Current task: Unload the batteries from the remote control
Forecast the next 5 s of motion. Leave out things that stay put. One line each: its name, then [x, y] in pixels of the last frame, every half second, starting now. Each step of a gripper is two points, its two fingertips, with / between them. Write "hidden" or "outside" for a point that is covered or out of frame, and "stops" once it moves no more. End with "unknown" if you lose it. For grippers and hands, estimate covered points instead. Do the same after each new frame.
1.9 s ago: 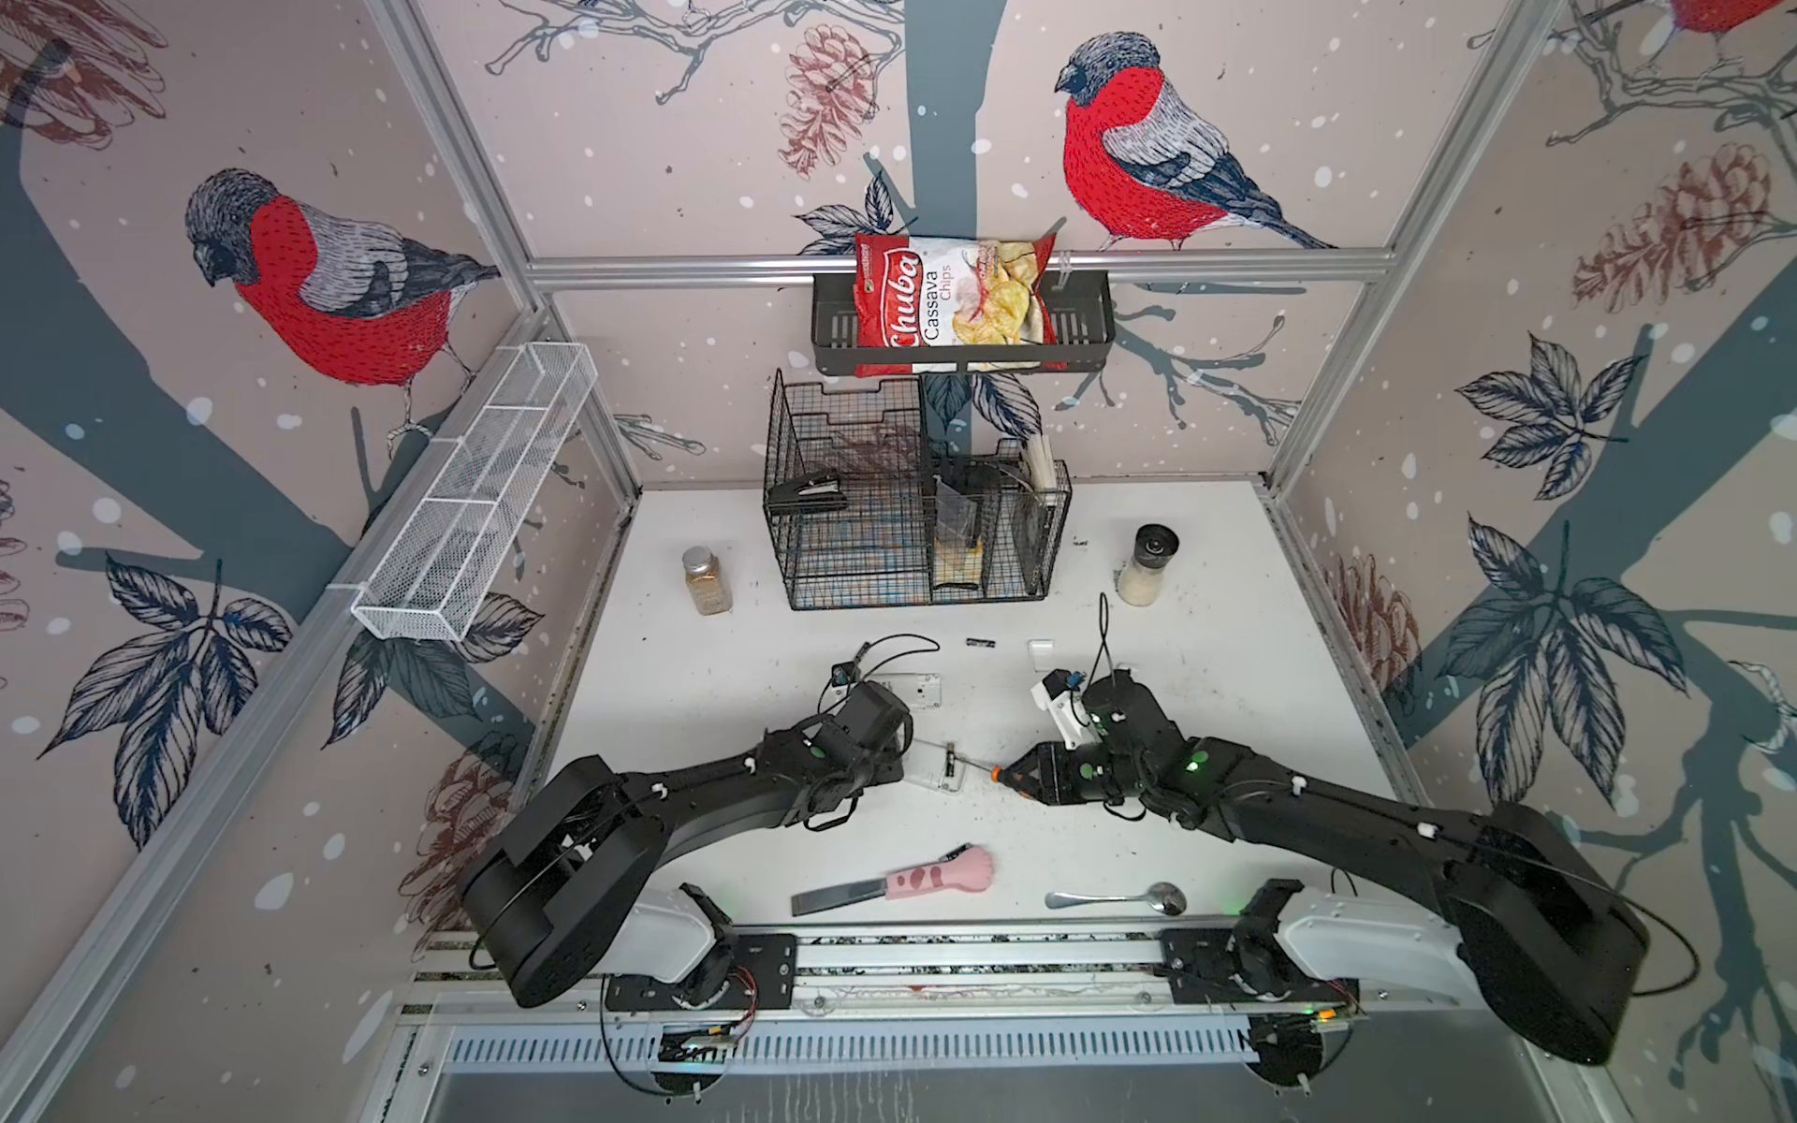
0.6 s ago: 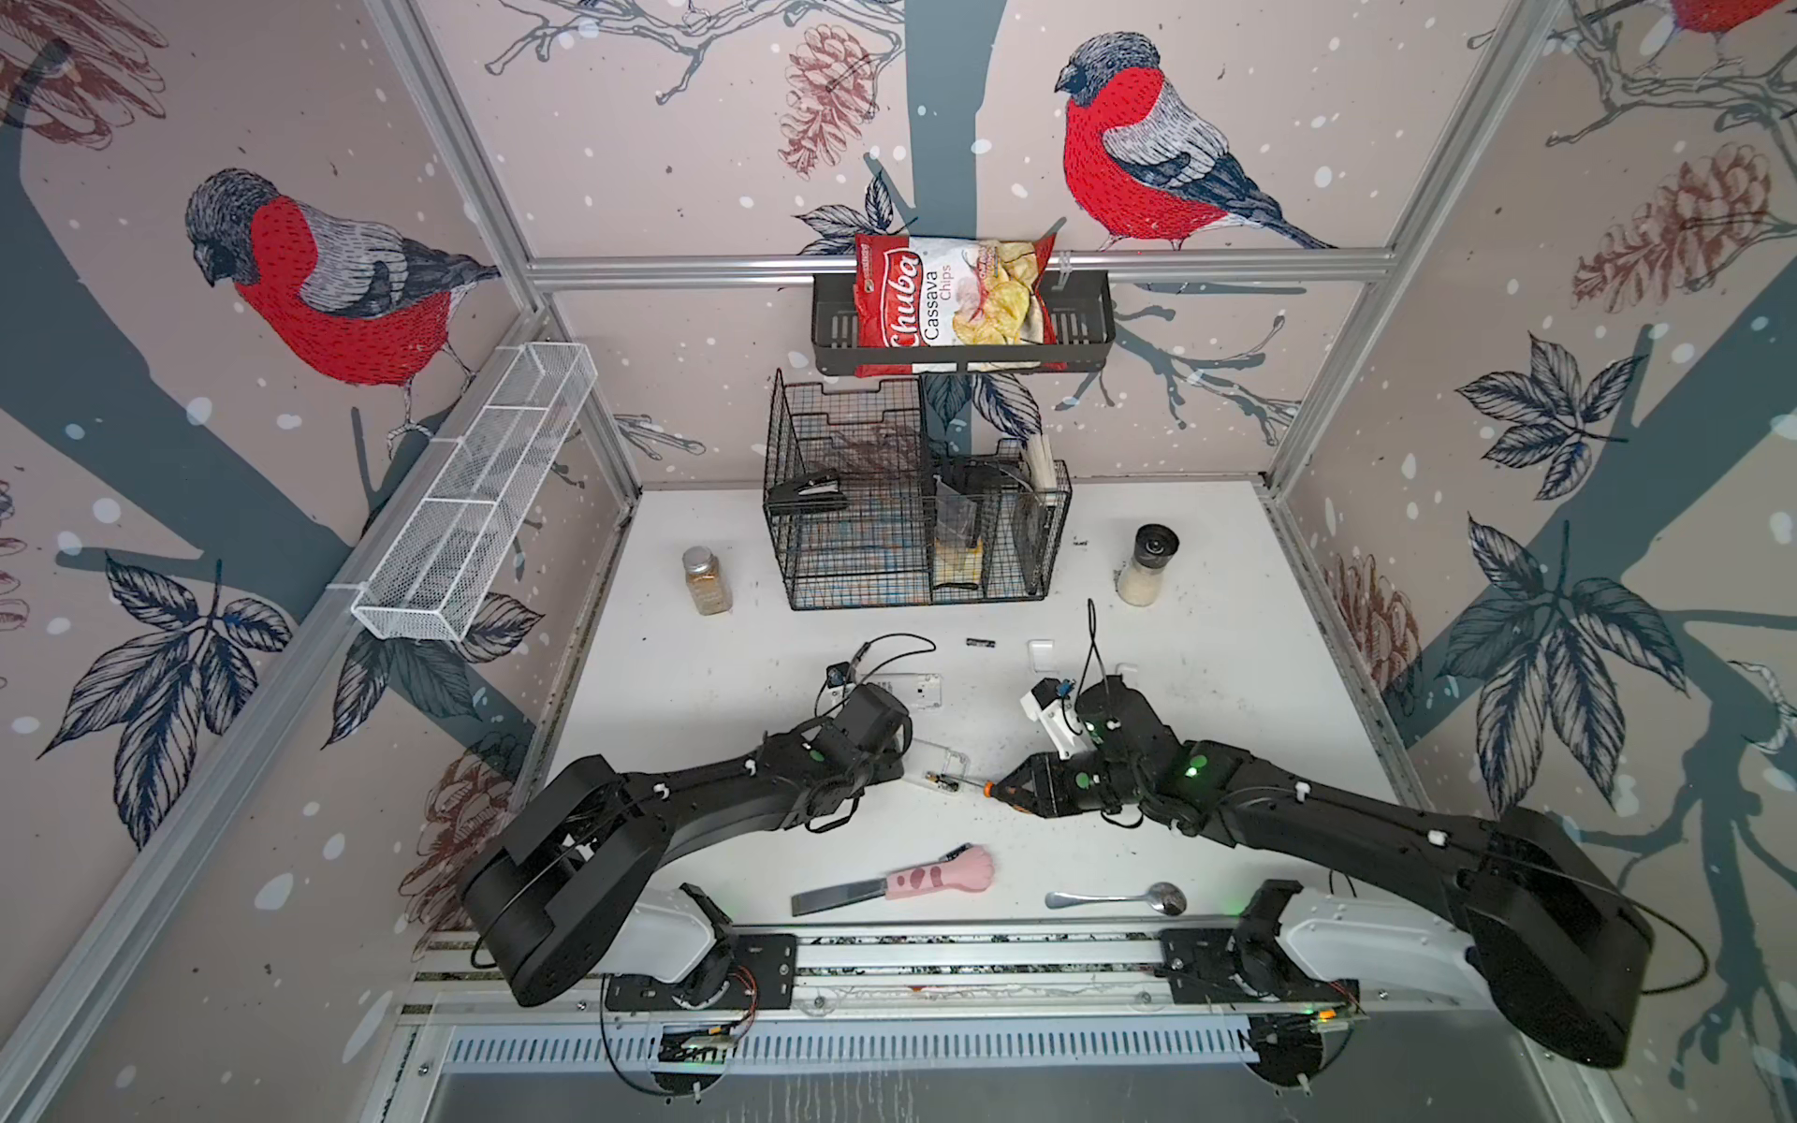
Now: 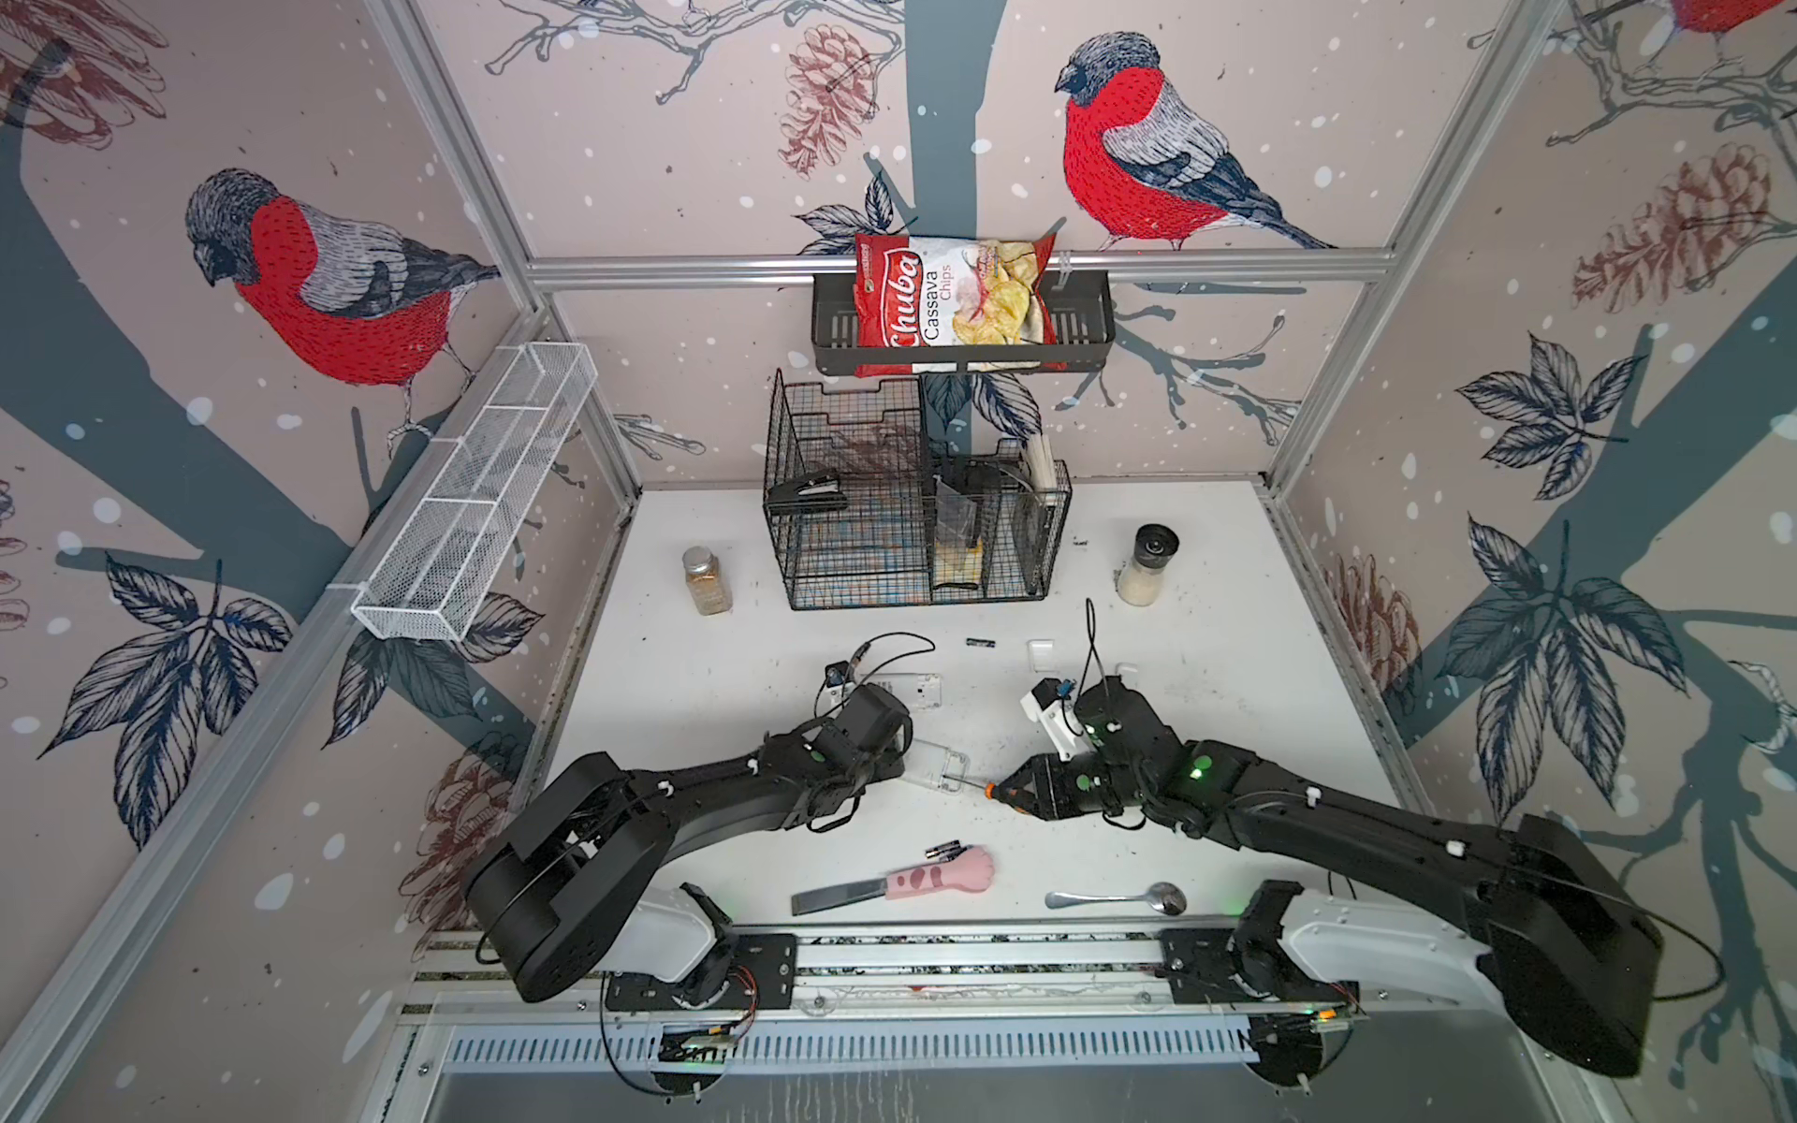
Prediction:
orange and black screwdriver: [1002, 795] [1014, 758] [1018, 740] [1023, 723] [1029, 719] [1031, 721] [1019, 720] [1007, 719] [997, 719] [997, 730] [1007, 735]
robot's left gripper: [861, 753]/[895, 745] [844, 740]/[898, 728] [838, 718]/[892, 703] [816, 695]/[875, 677] [781, 687]/[842, 663] [766, 684]/[827, 657] [759, 680]/[821, 652] [759, 684]/[821, 655] [776, 688]/[835, 664] [848, 681]/[894, 670] [941, 700]/[960, 699]
robot's right gripper: [999, 792]/[1009, 790] [1013, 756]/[1023, 756] [1021, 734]/[1032, 735] [1019, 723]/[1029, 724] [1027, 725]/[1040, 727] [1026, 727]/[1044, 730] [1018, 724]/[1042, 727] [1002, 728]/[1033, 726] [988, 731]/[1027, 723] [990, 738]/[1033, 728] [1004, 744]/[1047, 736]

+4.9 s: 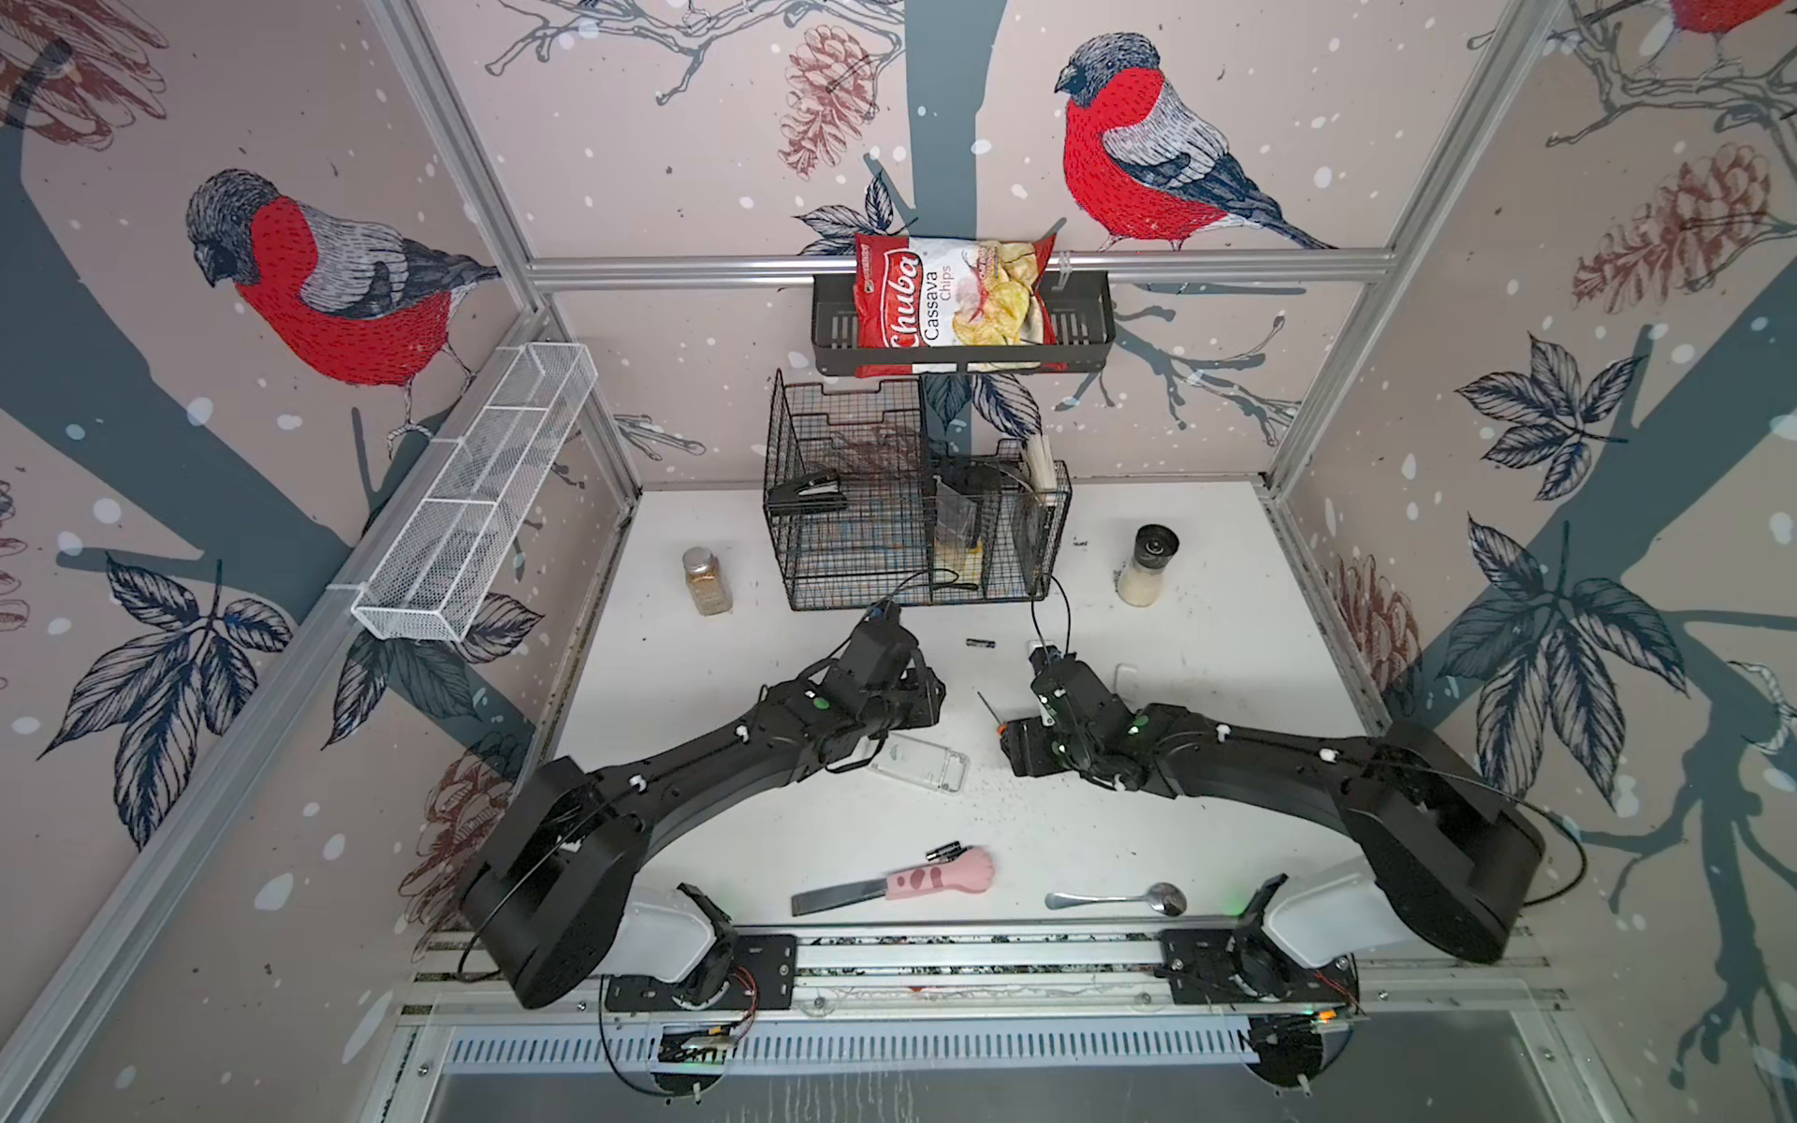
robot's left gripper: [918, 692]/[944, 689] [996, 704]/[998, 704] [1008, 716]/[1008, 715] [946, 660]/[987, 656] [764, 649]/[832, 625] [671, 662]/[741, 630] [642, 668]/[712, 640] [663, 652]/[733, 631] [675, 640]/[744, 623] stops
robot's right gripper: [1002, 742]/[1045, 733] [1007, 746]/[1049, 738] [1008, 742]/[1049, 736] [1011, 724]/[1053, 718] [1065, 678]/[1125, 682] [1143, 650]/[1210, 666] [1175, 649]/[1247, 668] [1215, 643]/[1289, 669] [1223, 640]/[1297, 664] [1214, 630]/[1286, 652] [1208, 627]/[1279, 645]

